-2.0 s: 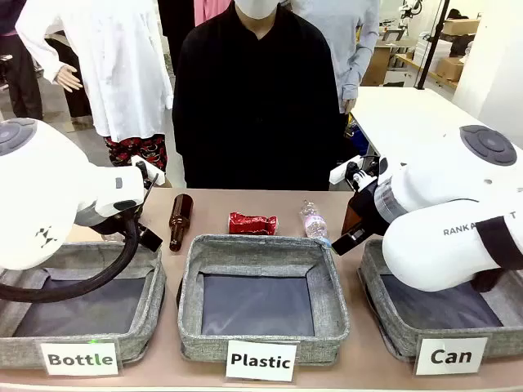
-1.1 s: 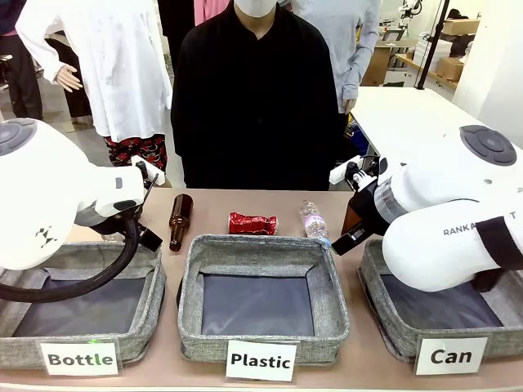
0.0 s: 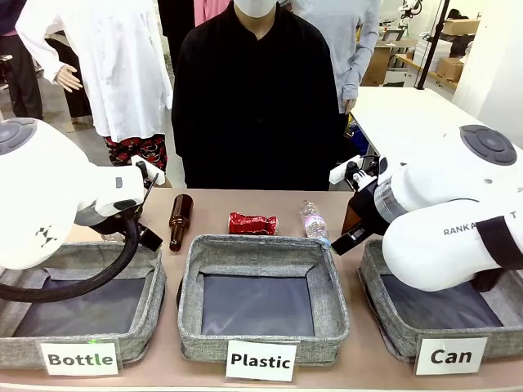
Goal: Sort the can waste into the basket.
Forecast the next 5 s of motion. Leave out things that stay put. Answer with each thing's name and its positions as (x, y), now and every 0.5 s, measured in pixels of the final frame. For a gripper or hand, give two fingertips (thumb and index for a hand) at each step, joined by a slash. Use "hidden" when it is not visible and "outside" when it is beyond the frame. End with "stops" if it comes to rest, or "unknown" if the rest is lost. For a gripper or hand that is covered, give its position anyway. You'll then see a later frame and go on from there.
brown glass bottle: (180, 220) (180, 220) (180, 220) (180, 220) (180, 220) (180, 220) (180, 220) (180, 220) (179, 218) (174, 210) (108, 243)
hand on the left: outside outside outside outside outside outside (212, 187)/(201, 189) (203, 171)/(193, 177) (193, 211)/(177, 218) (186, 201)/(165, 212) (125, 231)/(94, 245)
robot's left gripper: (157, 248)/(128, 229) (161, 224)/(126, 213) (93, 149)/(76, 163) outside outside outside stops
robot's right gripper: (362, 230)/(335, 249) (379, 203)/(347, 216) (465, 185)/(446, 171) outside outside outside (463, 151)/(431, 137) (352, 181)/(316, 197) (351, 178)/(317, 194) (307, 163)/(278, 176) (276, 152)/(251, 158)

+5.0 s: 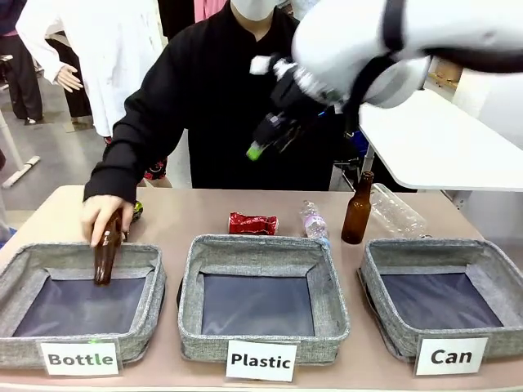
brown glass bottle: (108, 243) (100, 296) (98, 292) stops
brown glass bottle: (357, 212) (357, 212) (357, 212) (357, 212) (357, 212) (357, 212) (357, 212) (357, 212) (357, 210) (358, 203) (314, 162)
hand on the left: (125, 231)/(94, 245) (114, 282)/(80, 306) outside outside outside outside outside outside outside outside outside
hand on the right: outside outside outside outside outside outside outside (306, 170)/(311, 174) (344, 191)/(371, 191) (341, 207)/(368, 209) (304, 166)/(310, 179)
robot's right gripper: (276, 152)/(251, 158) (380, 147)/(359, 146) (396, 162)/(377, 160) (301, 153)/(279, 164) (283, 174)/(257, 190) (281, 183)/(253, 197) (272, 194)/(239, 202) (259, 195)/(232, 211) (247, 207)/(248, 230) (248, 178)/(256, 205) (234, 213)/(260, 250)

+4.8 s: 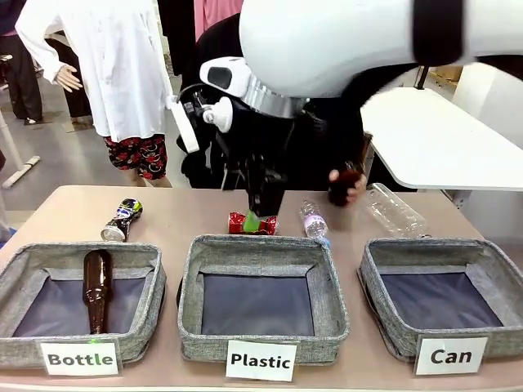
brown glass bottle: (350, 174) (261, 144) (141, 208) (66, 264) (60, 297) (58, 297) (55, 298) (51, 299) stops
hand on the left: outside (249, 154)/(257, 172) (150, 206)/(127, 215) (84, 248)/(48, 253) (99, 248)/(78, 258) (212, 165)/(209, 173) outside outside outside outside outside
hand on the right: (332, 178)/(350, 191) (263, 147)/(249, 161) (270, 154)/(263, 163) (276, 159)/(273, 165) (274, 161)/(273, 166) (259, 165)/(261, 169) outside outside outside outside (297, 210)/(312, 215)
robot's left gripper: outside outside outside outside outside outside (12, 197)/(17, 249) outside/(7, 241) stops
robot's right gripper: (232, 189)/(249, 223) (285, 221)/(313, 261) (412, 219)/(433, 249) (457, 191)/(456, 181) (441, 198)/(431, 173) (411, 208)/(388, 205) (336, 185)/(301, 197) (300, 183)/(264, 193) (276, 202)/(236, 200) (260, 205)/(223, 196) (264, 202)/(228, 205)

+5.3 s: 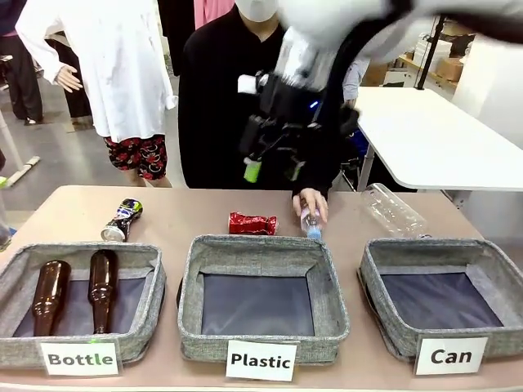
small plastic bottle with pink label: (311, 219) (281, 248) (254, 299) (262, 311) (271, 312) stops
hand on the right: (298, 215)/(313, 216) (277, 232)/(283, 241) (258, 277)/(256, 296) (273, 220)/(275, 228) (286, 188)/(290, 191) (290, 188)/(296, 190) outside outside outside outside outside
robot's right gripper: (288, 181)/(251, 181) (406, 222)/(372, 214) (479, 245)/(481, 206) (451, 237)/(463, 199) (386, 193)/(359, 162) (341, 194)/(296, 185) (297, 198)/(255, 196) (291, 201)/(250, 200) (276, 200)/(240, 198) (279, 198)/(245, 202) (281, 203)/(266, 219)

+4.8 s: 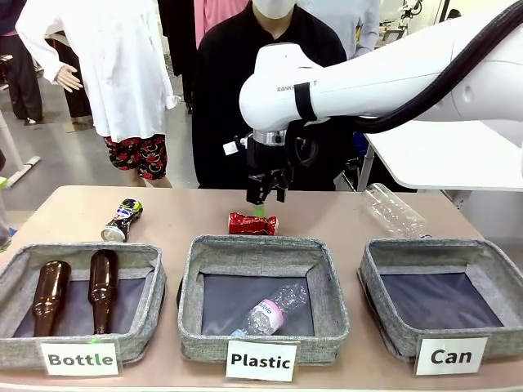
large clear plastic bottle: (397, 214) (397, 214) (397, 214) (398, 215) (400, 208) (395, 189) (392, 180) (370, 167) (332, 147) (288, 168) (255, 248)
crushed red can: (253, 225) (253, 225) (253, 225) (253, 225) (253, 225) (253, 224) (247, 220) (244, 218) (246, 218) (316, 233) (422, 210)
hand on the right: outside outside (341, 181)/(351, 185) (357, 196)/(384, 194) (364, 202)/(396, 194) (361, 195)/(389, 186) (358, 191)/(385, 181) (342, 179)/(365, 177) (314, 161)/(331, 169) (288, 173)/(306, 182) (263, 215)/(283, 229)
robot's right gripper: (281, 203)/(256, 215) (274, 200)/(271, 217) (270, 200)/(268, 218) (266, 204)/(267, 223) (268, 213)/(270, 232) (269, 220)/(271, 237) (265, 223)/(267, 233) (252, 202)/(255, 214) (260, 213)/(266, 225) (333, 246)/(340, 266) (437, 233)/(440, 242)

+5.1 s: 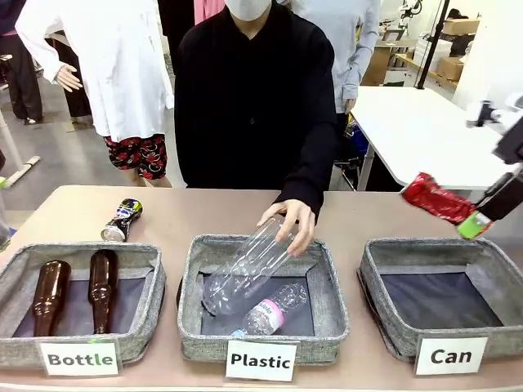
small plastic bottle with pink label: (271, 312) (282, 321) (288, 325) stops
large clear plastic bottle: (249, 267) (254, 285) (257, 292) stops
crushed red can: (444, 203) (457, 208) (439, 256) (416, 301) stops
hand on the right: (258, 225)/(278, 239) (271, 194)/(280, 203) outside outside outside outside outside outside outside outside outside
robot's left gripper: outside/(7, 242) outside/(7, 242) outside/(7, 242) outside/(7, 242) outside/(7, 242) outside/(7, 242) outside/(7, 242) outside/(7, 242) (59, 188)/(36, 223) (104, 192)/(65, 188) (110, 191)/(73, 184)
robot's right gripper: (455, 232)/(456, 237) (478, 238)/(471, 234) (473, 241)/(462, 238) (474, 239)/(461, 235) (433, 218)/(423, 192) (401, 172)/(401, 128) (399, 166)/(401, 121) stops

